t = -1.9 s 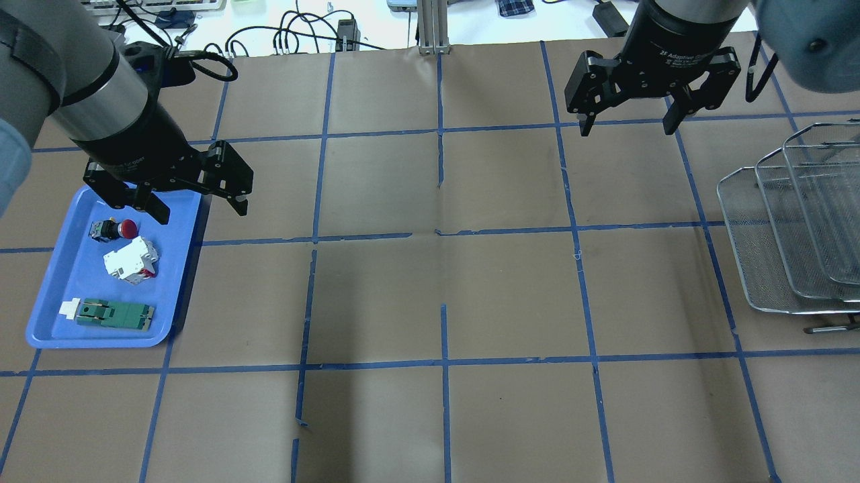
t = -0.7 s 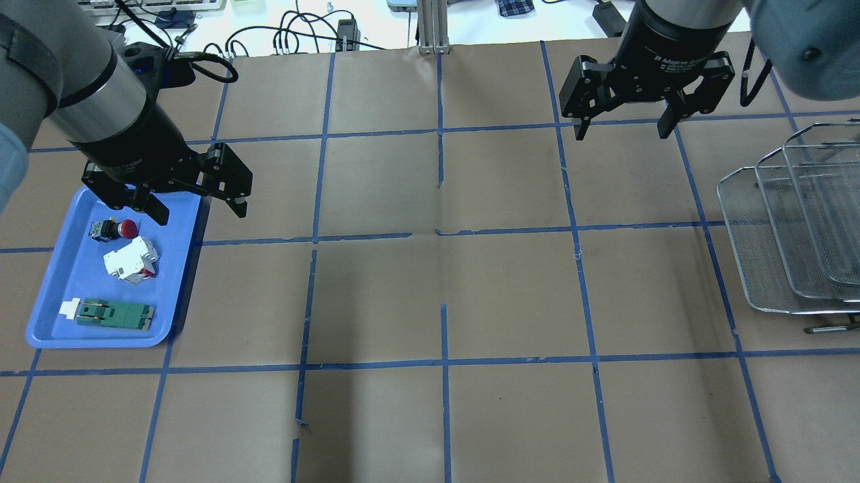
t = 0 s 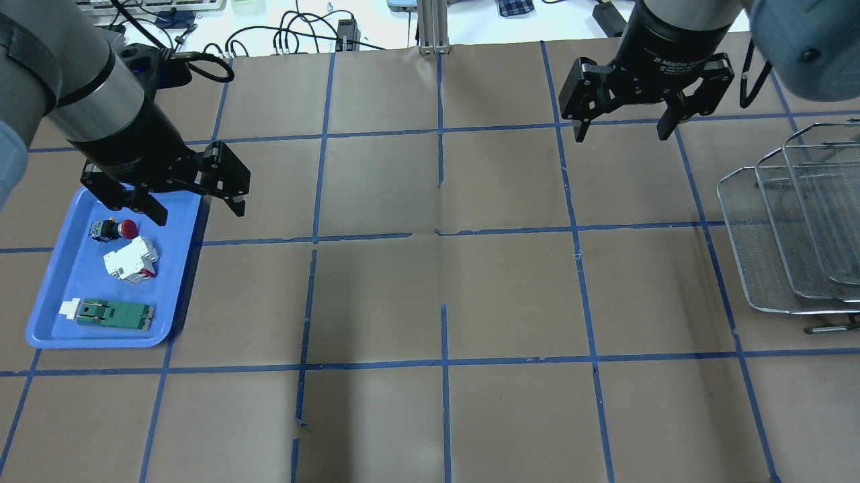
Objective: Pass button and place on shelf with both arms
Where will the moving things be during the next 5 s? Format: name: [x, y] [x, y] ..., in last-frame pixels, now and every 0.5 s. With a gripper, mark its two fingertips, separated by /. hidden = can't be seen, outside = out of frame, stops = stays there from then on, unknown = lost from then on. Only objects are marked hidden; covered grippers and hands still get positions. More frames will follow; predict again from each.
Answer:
robot's left gripper: [169, 219]/[240, 211] [149, 203]/[220, 193] [86, 182]/[154, 159] [41, 206]/[91, 162] [48, 233]/[81, 187] [69, 234]/[95, 192] [79, 229]/[102, 190] [87, 232]/[107, 194] [88, 242]/[107, 204] [91, 244]/[108, 209] [96, 237]/[105, 219]

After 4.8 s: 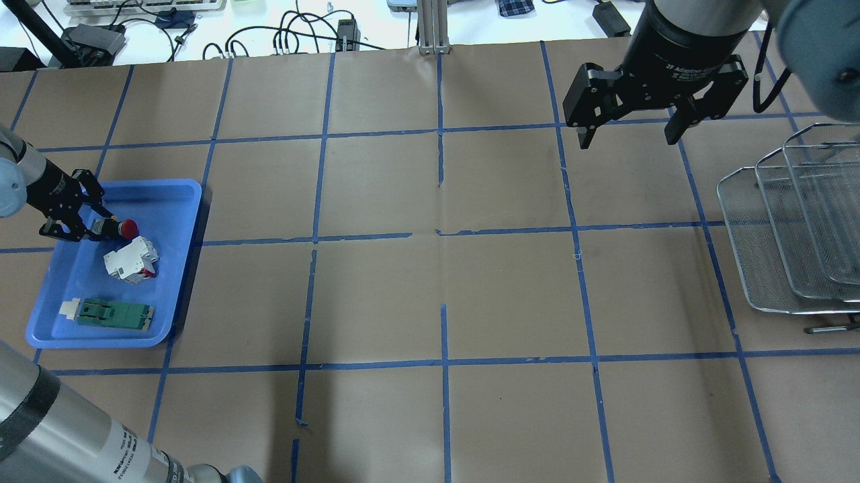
red push button: [114, 229] [103, 225] [163, 191] [231, 155] [323, 140] [430, 155] [488, 170] [514, 176] [522, 172] stops
robot's left gripper: [96, 239]/[107, 216] [87, 234]/[95, 218] [88, 211]/[96, 193] [172, 167]/[177, 147] [312, 158]/[312, 137] [420, 185]/[419, 164] [472, 196]/[469, 175] [499, 202]/[495, 180] [504, 200]/[499, 178] [506, 196]/[501, 174] [507, 194]/[502, 172]
robot's right gripper: [587, 142]/[666, 138] [587, 145]/[668, 141] [597, 137]/[678, 134] [651, 122]/[729, 115] [715, 136]/[771, 133] [713, 149]/[742, 165] [693, 146]/[711, 168] [601, 144]/[634, 175] [532, 135]/[570, 169] [513, 136]/[552, 172] [514, 144]/[555, 180]

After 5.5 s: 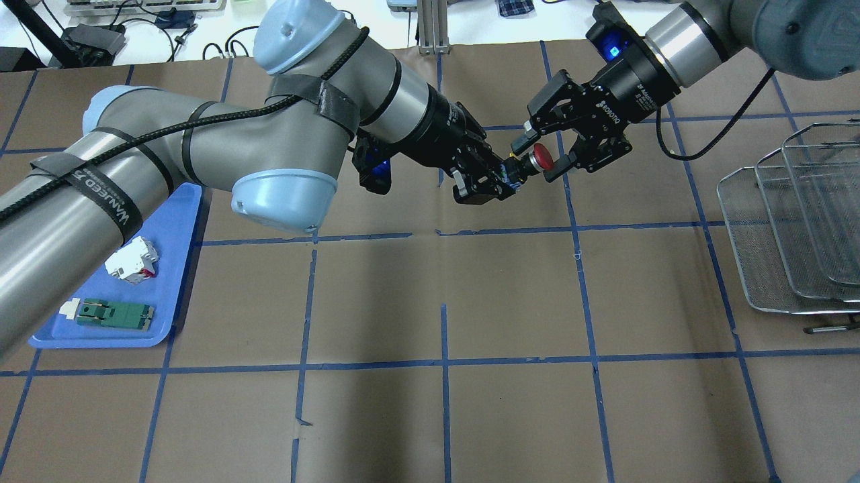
red push button: [525, 166] [532, 167] [539, 167] [545, 168] [696, 164] [844, 160] hidden hidden hidden hidden hidden
robot's left gripper: [507, 194]/[502, 171] [509, 191]/[504, 168] [506, 190]/[498, 159] [467, 169]/[460, 128] [316, 154]/[330, 115] [200, 176]/[256, 144] [181, 186]/[247, 162] [160, 202]/[231, 190] [161, 209]/[232, 203] [170, 208]/[239, 203] [172, 210]/[241, 204]
robot's right gripper: [515, 149]/[548, 177] [521, 156]/[539, 170] [522, 154]/[540, 168] [542, 154]/[561, 166] [706, 157]/[730, 160] [858, 146]/outside outside outside outside outside outside

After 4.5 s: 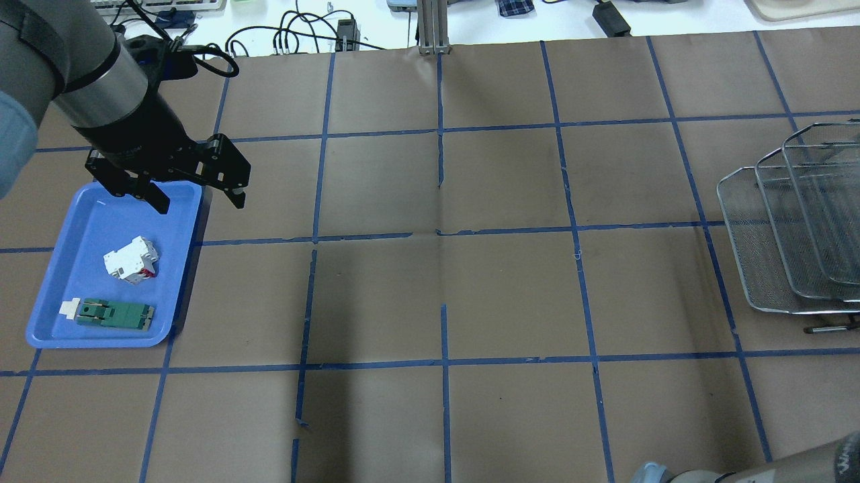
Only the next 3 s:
robot's right gripper: outside outside [694, 99]/[769, 89] [576, 117]/[651, 108] [570, 121]/[645, 112] [587, 118]/[661, 112] [590, 118]/[665, 113]

